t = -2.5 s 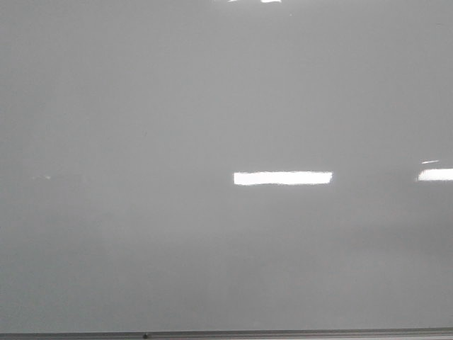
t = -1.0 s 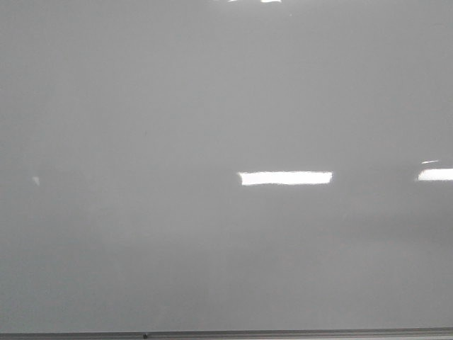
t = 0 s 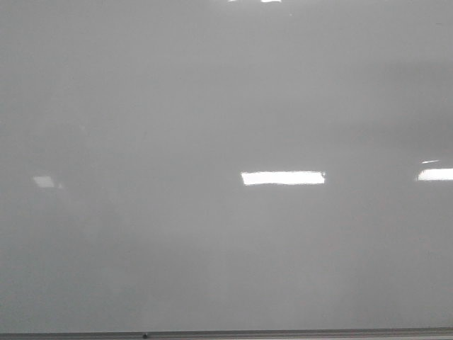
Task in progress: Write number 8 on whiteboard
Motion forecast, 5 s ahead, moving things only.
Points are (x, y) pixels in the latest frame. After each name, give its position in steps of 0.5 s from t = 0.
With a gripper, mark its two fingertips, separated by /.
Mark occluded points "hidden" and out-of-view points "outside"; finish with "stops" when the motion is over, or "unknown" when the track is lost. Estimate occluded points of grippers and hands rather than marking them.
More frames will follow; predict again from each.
whiteboard marker with red attachment: hidden hidden hidden hidden hidden (1, 85) (158, 156) (213, 178) (218, 176) (220, 172) (225, 146)
robot's left gripper: outside outside outside outside outside outside (196, 257)/(202, 273) (256, 292)/(265, 316) (261, 276)/(271, 298) (269, 260)/(279, 280) (252, 207)/(298, 271)
robot's right gripper: outside outside outside outside outside outside outside (266, 65)/(283, 64) (231, 147)/(248, 129) (228, 162)/(236, 154) (285, 131)/(292, 128)

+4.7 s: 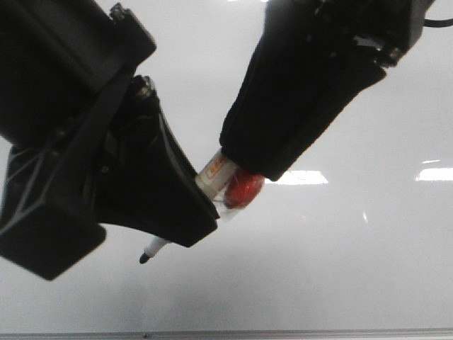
whiteboard marker with red attachment: (220, 171) (229, 129) (239, 87) (247, 46) (250, 80) (244, 126) (237, 127) (244, 92) (251, 57) (230, 48) (191, 53)
robot's left gripper: (264, 243)/(289, 289) (174, 175)/(191, 197) outside outside outside outside outside outside outside outside outside
robot's right gripper: (228, 163)/(236, 156) (321, 88)/(330, 89) (299, 26)/(312, 31) (256, 35)/(268, 39) (254, 70)/(265, 72) (279, 127)/(290, 127) (227, 102)/(239, 103) (275, 71)/(286, 74) (277, 41)/(288, 44) (235, 26)/(246, 30) (192, 48)/(197, 44)

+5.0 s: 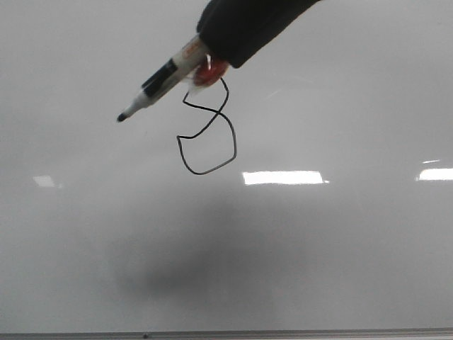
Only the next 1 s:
whiteboard marker with red attachment: (194, 53) (80, 45) (84, 45)
robot's left gripper: outside (68, 109)/(69, 150) (70, 122)/(69, 137)
robot's right gripper: (195, 47)/(201, 43) (78, 28)/(89, 24) (77, 28)/(88, 24)

